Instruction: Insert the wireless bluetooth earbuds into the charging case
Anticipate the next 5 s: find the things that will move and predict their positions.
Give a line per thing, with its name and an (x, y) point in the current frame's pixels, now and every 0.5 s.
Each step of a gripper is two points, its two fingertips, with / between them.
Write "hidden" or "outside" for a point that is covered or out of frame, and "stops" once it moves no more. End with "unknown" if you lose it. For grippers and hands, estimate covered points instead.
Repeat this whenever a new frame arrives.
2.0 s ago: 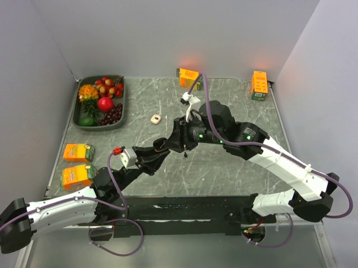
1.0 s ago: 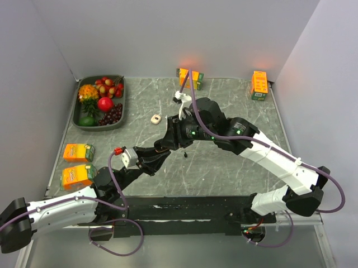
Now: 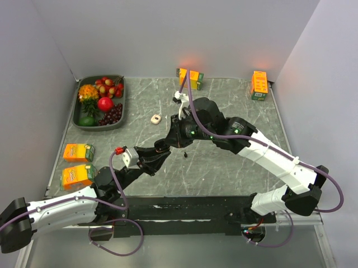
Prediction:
black charging case: (162, 146) (164, 143) (166, 141) (167, 145) (169, 149) hidden hidden hidden hidden hidden (171, 154)
robot's left gripper: (167, 147)/(170, 151) (166, 147)/(169, 151) (169, 143)/(173, 147) (168, 147)/(172, 150) (168, 149)/(172, 151) (169, 155)/(173, 157) (171, 155)/(175, 158) (172, 159)/(176, 162) (174, 161)/(178, 164) (174, 160)/(177, 163) (171, 156)/(175, 159)
robot's right gripper: (165, 142)/(165, 142) (164, 144)/(170, 140) (182, 139)/(189, 136) (186, 142)/(192, 140) (187, 140)/(194, 138) (188, 143)/(194, 141) (188, 143)/(195, 141) (190, 143)/(196, 141) (192, 143)/(200, 141) (194, 142)/(203, 140) (193, 144)/(203, 143)

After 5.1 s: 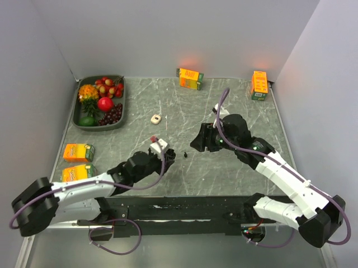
black charging case: (171, 154) (171, 151) (172, 150) (172, 150) (172, 150) (172, 150) (172, 149) (172, 149) (172, 149) (172, 147) (171, 146)
robot's left gripper: (170, 157)/(174, 160) (173, 152)/(177, 155) (174, 152)/(177, 156) (174, 152)/(177, 156) (174, 152)/(177, 156) (174, 152)/(177, 156) (174, 152)/(177, 156) (174, 152)/(177, 156) (174, 152)/(177, 156) (175, 147)/(178, 151) (176, 148)/(179, 152)
robot's right gripper: (190, 144)/(201, 143) (177, 148)/(186, 146) (173, 145)/(182, 143) (172, 148)/(179, 145) (171, 148)/(179, 145) (171, 148)/(178, 146) (172, 149)/(176, 148) (174, 149)/(176, 148) (176, 141)/(178, 140) (174, 135)/(177, 133) (168, 139)/(170, 136)

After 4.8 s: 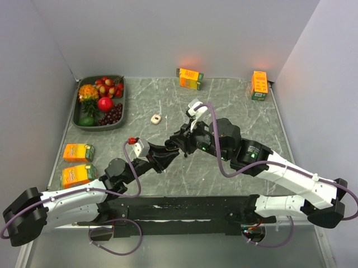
black charging case: (171, 146) (170, 146) (169, 146) (168, 146) (167, 146) (166, 146) (165, 147) stops
robot's right gripper: (171, 136)/(173, 134) (165, 142)/(168, 140) (165, 142)/(168, 139) (164, 143)/(166, 140) (164, 144)/(166, 141) (161, 143)/(164, 141) stops

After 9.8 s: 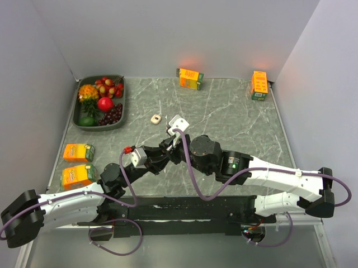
black charging case: (165, 147) (166, 145) (168, 143) (163, 138) (159, 143) (156, 147) (155, 155) (158, 158) (160, 145) (158, 140) (161, 167)
robot's left gripper: (172, 147)/(175, 152) (172, 147)/(175, 152) (172, 144)/(175, 148) (167, 141)/(171, 144) (167, 144)/(170, 148) (160, 143)/(164, 149) (160, 152)/(163, 157) (160, 152)/(164, 157) (162, 140)/(166, 145) (161, 139)/(164, 141) (163, 167)/(166, 172)
robot's right gripper: (160, 144)/(162, 141) (157, 147)/(164, 140) (175, 132)/(184, 126) (199, 134)/(208, 132) (200, 125)/(209, 123) (204, 125)/(214, 122) (193, 130)/(205, 128) (192, 129)/(203, 127) (189, 128)/(201, 119) (193, 137)/(204, 125) (194, 146)/(204, 135)

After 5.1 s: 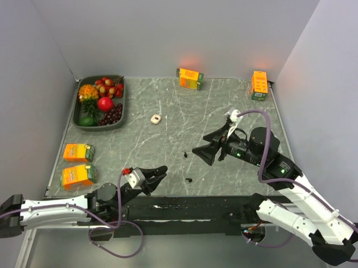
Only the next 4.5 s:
black charging case: (161, 170) (166, 178) (168, 179) (171, 178) (172, 178) (172, 176) (173, 179) (162, 170) (157, 172) (158, 173)
robot's left gripper: (163, 168)/(166, 173) (170, 175)/(172, 181) (173, 177)/(175, 183) (176, 176)/(177, 182) (176, 175)/(178, 181) (176, 175)/(178, 181) (176, 179)/(177, 185) (165, 167)/(168, 173) (160, 168)/(163, 174) (161, 170)/(164, 176)
robot's right gripper: (192, 149)/(202, 137) (177, 180)/(184, 158) (172, 181)/(178, 161) (170, 180)/(175, 161) (172, 178)/(177, 160) (173, 176)/(178, 157) (174, 167)/(180, 150) (189, 139)/(195, 136) (179, 151)/(189, 148) (180, 155)/(189, 152)

